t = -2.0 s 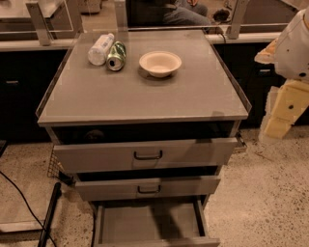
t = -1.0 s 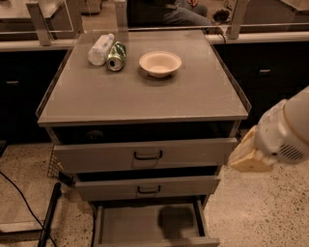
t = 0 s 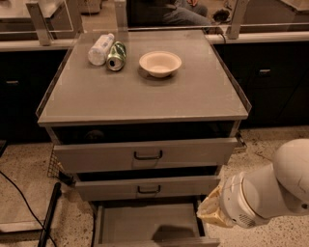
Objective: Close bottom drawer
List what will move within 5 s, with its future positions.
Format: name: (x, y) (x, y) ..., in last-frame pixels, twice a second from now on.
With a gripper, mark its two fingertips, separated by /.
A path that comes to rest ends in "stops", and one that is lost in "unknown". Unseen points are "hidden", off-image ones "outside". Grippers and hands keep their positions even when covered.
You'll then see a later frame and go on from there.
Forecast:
robot gripper with yellow fingers: (197, 216)/(198, 210) (207, 222)/(208, 217) (213, 229)/(214, 225) (216, 234)/(217, 230) outside outside outside outside outside (207, 245)/(208, 245) (202, 245)/(203, 245)

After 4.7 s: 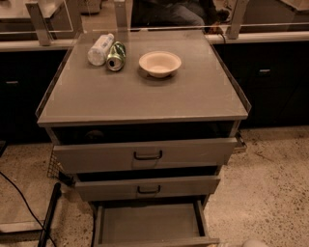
gray drawer with black handle: (152, 226) (152, 226) (152, 225) (151, 224) (151, 222) (151, 220) (151, 216) (151, 216) (151, 215) (150, 213) (150, 211)
robot gripper with yellow fingers: (207, 245)/(208, 245) (199, 245)/(201, 245) (195, 245)/(196, 244) (192, 243)/(193, 241) (189, 241)/(190, 237) (185, 236)/(186, 232) (183, 232)/(184, 228) (182, 228)/(183, 225) (181, 225)/(182, 222) (179, 221)/(180, 218) (178, 217)/(179, 214)

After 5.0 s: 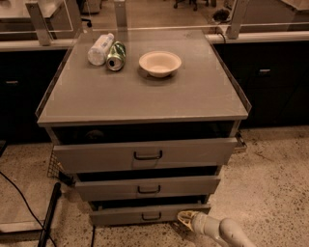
robot gripper with yellow fingers: (178, 217)/(179, 214) (177, 216)/(178, 213) (177, 216)/(178, 212) (177, 218)/(178, 215) (179, 228)/(181, 224) (181, 234)/(182, 230) (181, 233)/(182, 229) (183, 235)/(184, 231) (189, 237)/(190, 233) stops

